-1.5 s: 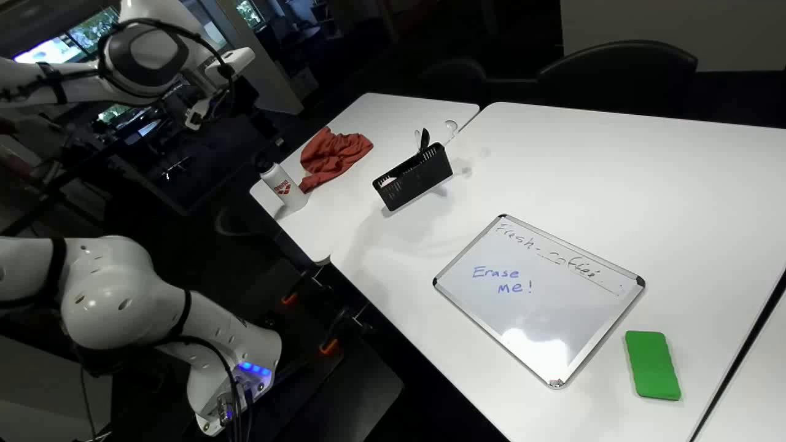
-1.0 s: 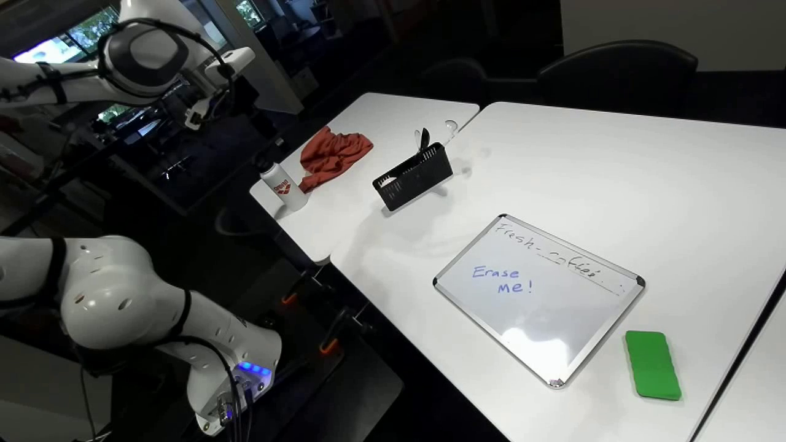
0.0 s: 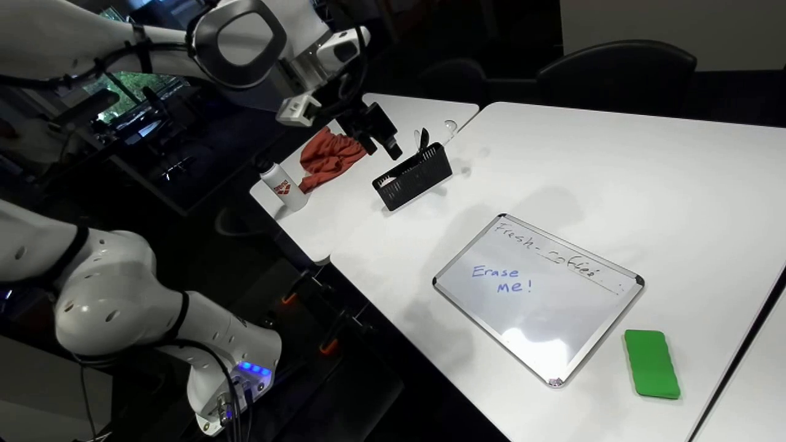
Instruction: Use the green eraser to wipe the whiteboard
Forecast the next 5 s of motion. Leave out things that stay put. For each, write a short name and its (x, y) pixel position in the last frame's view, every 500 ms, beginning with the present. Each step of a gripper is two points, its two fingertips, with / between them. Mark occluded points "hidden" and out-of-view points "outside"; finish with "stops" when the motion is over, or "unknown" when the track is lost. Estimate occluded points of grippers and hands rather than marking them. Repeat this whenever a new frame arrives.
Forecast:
gripper: (398, 155)/(374, 151) (463, 179)/(430, 175) (497, 171)/(458, 173) (604, 234)/(541, 234) (692, 279)/(613, 276) (698, 292)/(618, 289) (693, 322)/(621, 326) (701, 353)/(625, 350) (690, 354)/(618, 350) (681, 353)/(613, 349) (685, 357)/(617, 352)

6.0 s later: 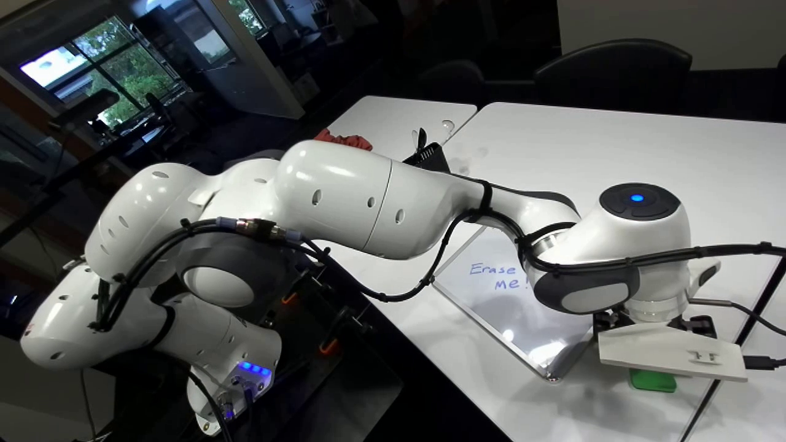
green eraser: (652, 363) (652, 363) (652, 363) (652, 363) (651, 362) (657, 358) (645, 341) (610, 315) (567, 298) (553, 296) (534, 282)
gripper: (687, 359)/(621, 352) (684, 359)/(619, 352) (682, 359)/(617, 351) (678, 356)/(613, 348) (671, 357)/(621, 351) (670, 356)/(630, 351) (698, 334)/(654, 335) (640, 304)/(606, 312) (569, 284)/(543, 294) (571, 288)/(545, 298) (545, 274)/(522, 282)

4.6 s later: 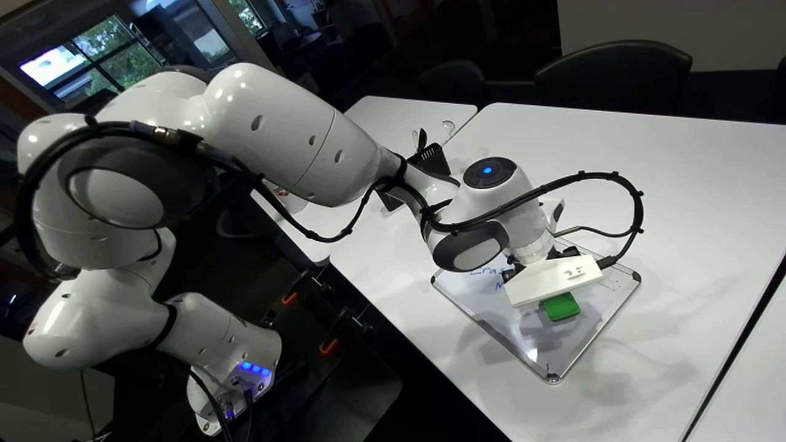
green eraser: (553, 296) (530, 280) (515, 279) (508, 274) (500, 273) (490, 275) (480, 276) (505, 288) (523, 292) (517, 285) (492, 277)
gripper: (567, 286)/(541, 296) (541, 273)/(518, 281) (528, 275)/(505, 282) (518, 267)/(498, 276) (512, 266)/(493, 278) (487, 266)/(470, 278) (491, 269)/(472, 281) (517, 283)/(496, 292) (541, 288)/(517, 295) (530, 280)/(508, 288) (499, 271)/(481, 282)

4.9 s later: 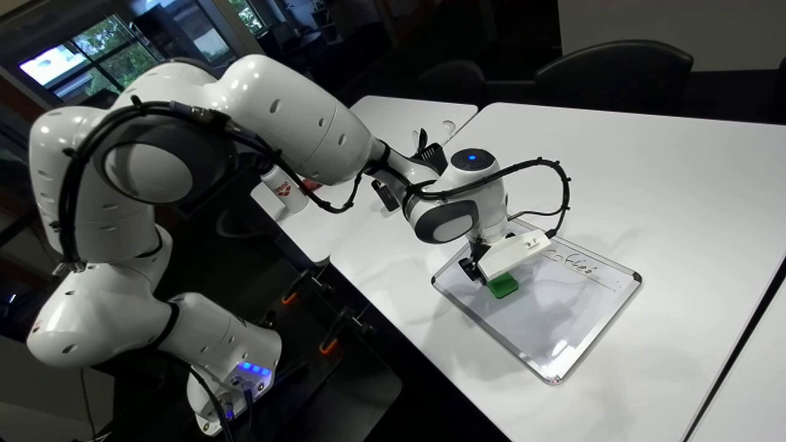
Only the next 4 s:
green eraser: (496, 277) (471, 275) (456, 254) (435, 221) (425, 208) (432, 221) (438, 236) stops
gripper: (504, 271)/(485, 282) (475, 273)/(458, 285) (465, 247)/(452, 262) (437, 210)/(428, 227) (429, 200)/(421, 215) (434, 213)/(424, 231) (436, 211)/(421, 235) (430, 192)/(414, 217) (417, 176)/(397, 201)

